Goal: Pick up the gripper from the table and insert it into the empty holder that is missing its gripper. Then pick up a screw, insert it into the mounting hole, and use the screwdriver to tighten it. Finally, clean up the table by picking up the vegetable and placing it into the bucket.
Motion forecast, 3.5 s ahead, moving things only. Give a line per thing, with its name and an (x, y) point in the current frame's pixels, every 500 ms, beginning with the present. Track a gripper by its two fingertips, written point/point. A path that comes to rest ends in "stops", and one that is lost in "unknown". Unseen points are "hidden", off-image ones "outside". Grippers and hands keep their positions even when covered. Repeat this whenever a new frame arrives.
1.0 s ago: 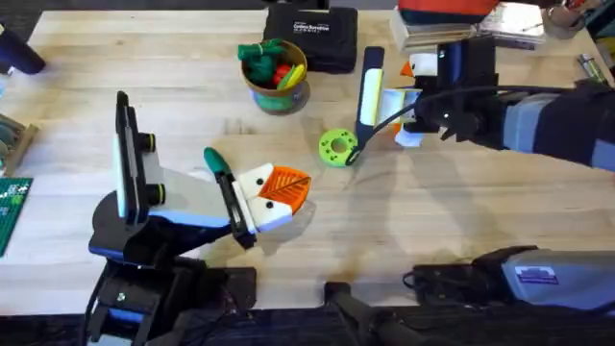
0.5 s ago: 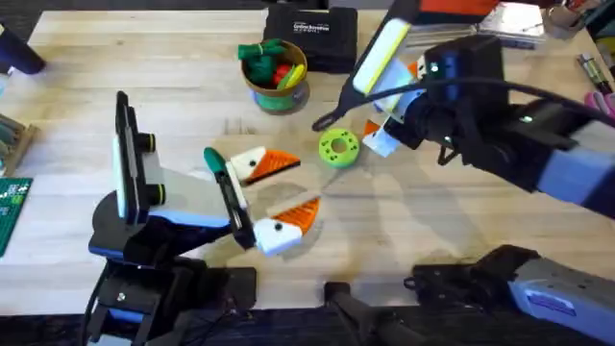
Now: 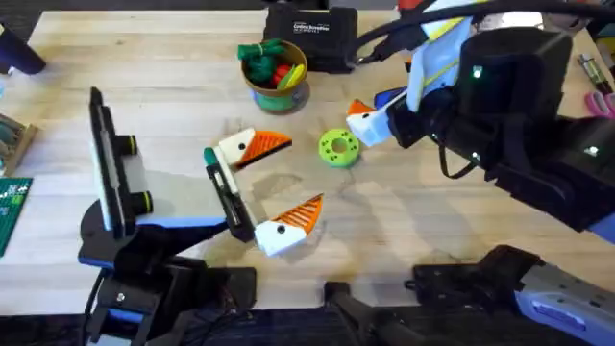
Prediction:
green toy cucumber: (217, 164) (217, 164) (217, 164) (217, 164) (217, 164) (215, 171) (218, 91) (266, 62)
left gripper: (292, 141)/(323, 193) (280, 142)/(261, 170) (268, 142)/(200, 146) (248, 147)/(197, 165) (229, 152)/(193, 185) (225, 166)/(206, 179) (227, 84)/(209, 98) (281, 50)/(258, 58)

